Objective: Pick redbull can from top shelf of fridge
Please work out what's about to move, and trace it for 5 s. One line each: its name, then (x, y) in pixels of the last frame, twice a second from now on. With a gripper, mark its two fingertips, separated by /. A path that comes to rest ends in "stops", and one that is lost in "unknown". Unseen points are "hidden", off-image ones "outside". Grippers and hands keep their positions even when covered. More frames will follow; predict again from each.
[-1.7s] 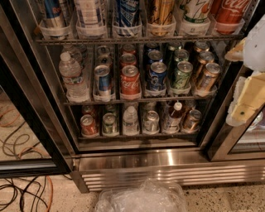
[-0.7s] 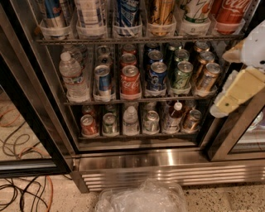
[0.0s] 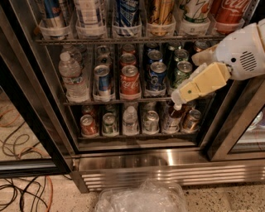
robot gripper with yellow fingers: (176, 99)/(193, 59) (164, 102)/(185, 62) (132, 109)/(159, 68) (94, 118)/(129, 77) (67, 129)/(113, 89) (57, 128)/(107, 94) (46, 127)/(102, 99) (38, 124)/(99, 102) (35, 121)/(103, 102) (32, 115)/(108, 99) (29, 107)/(110, 95)

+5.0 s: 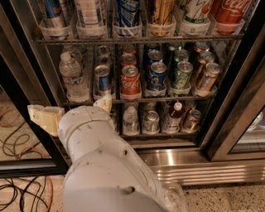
robot gripper with yellow fingers: (29, 107)/(110, 95) (27, 105)/(108, 92) (28, 94)/(108, 79) (31, 77)/(108, 61) (31, 71)/(107, 54) (27, 67)/(104, 50) (18, 57)/(98, 43) (12, 51)/(94, 39) (12, 50)/(95, 38) (14, 37)/(91, 28) (19, 31)/(85, 23)

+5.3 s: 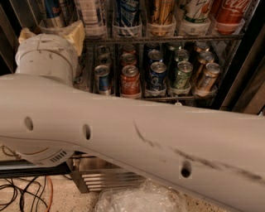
robot gripper with yellow fingers: (24, 29)/(80, 22) (39, 27)/(70, 23) (51, 25)/(58, 24) (33, 26)/(68, 22) (17, 25)/(77, 17) (20, 21)/(70, 14) (28, 18)/(65, 12) (25, 15)/(62, 9) (26, 15)/(62, 9) (27, 14)/(63, 9) (30, 16)/(66, 9)

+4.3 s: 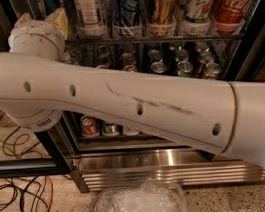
blue and silver Red Bull can: (53, 16) (53, 16) (53, 16) (54, 15) (55, 15) (55, 10) (54, 7) (52, 4) (50, 3) (48, 4) (47, 3)
robot gripper with yellow fingers: (26, 14)/(62, 9) (29, 15)/(65, 9) (32, 16)/(68, 9) (35, 17)/(71, 8) (36, 15)/(71, 7) (37, 9)/(71, 2) (37, 4)/(68, 0) (37, 1)/(66, 0) (35, 0)/(63, 0) (32, 0)/(62, 0) (30, 0)/(61, 0)

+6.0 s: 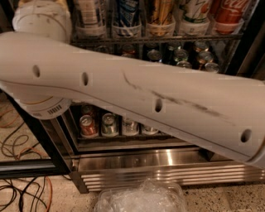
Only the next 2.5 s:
blue and silver Red Bull can: (45, 0) (44, 2) (54, 10) (64, 21) (69, 36) (66, 41)
robot gripper with yellow fingers: (27, 0)/(60, 0) (24, 3)/(59, 2) (33, 11)/(71, 7) (41, 23)/(81, 19) (45, 41)/(86, 39) (43, 46)/(84, 44)

